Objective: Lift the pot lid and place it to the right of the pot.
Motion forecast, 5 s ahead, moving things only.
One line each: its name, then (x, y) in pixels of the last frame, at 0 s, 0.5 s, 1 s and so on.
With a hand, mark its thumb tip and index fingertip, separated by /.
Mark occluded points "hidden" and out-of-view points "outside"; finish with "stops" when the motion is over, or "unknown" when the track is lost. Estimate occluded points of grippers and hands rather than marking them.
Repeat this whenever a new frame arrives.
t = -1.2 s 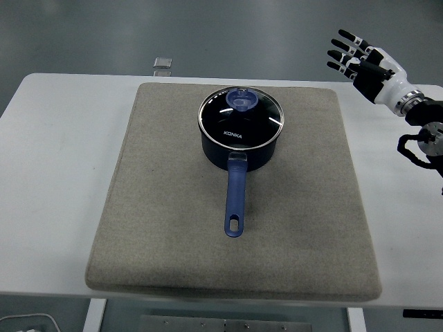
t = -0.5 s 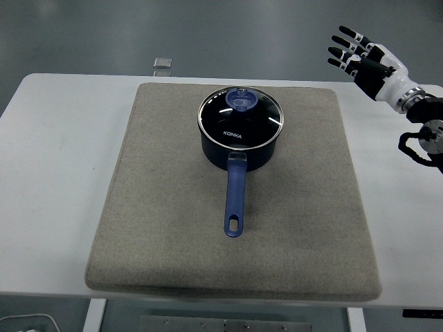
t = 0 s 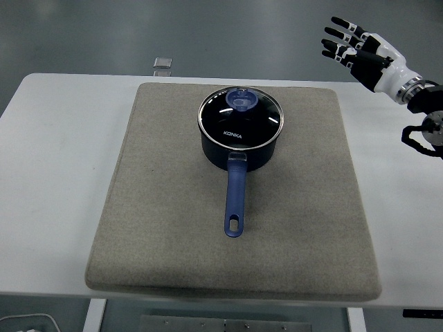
glass pot lid with blue knob: (241, 117) (241, 117) (241, 117) (241, 117) (241, 117) (241, 117) (241, 117) (242, 119) (243, 117) (264, 103) (316, 97)
black and white robot hand: (344, 57)/(332, 19) (300, 52)/(296, 14) (272, 78)/(257, 37) (262, 100)/(233, 63) (256, 111)/(218, 83) (258, 114)/(221, 88) (260, 113)/(227, 91) (260, 114)/(230, 92) (260, 111)/(231, 88) (280, 97)/(253, 75) (330, 92)/(309, 68)

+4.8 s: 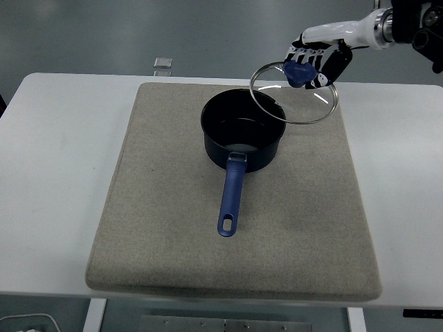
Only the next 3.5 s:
glass pot lid with blue knob: (294, 92) (351, 104) (348, 129) (327, 143) (327, 145) stops
black and white robot hand: (307, 86)/(285, 63) (365, 100)/(346, 77) (361, 126)/(343, 104) (340, 140)/(322, 117) (329, 120)/(309, 86) (318, 81)/(305, 39) (342, 44)/(344, 10) (360, 53)/(343, 21)

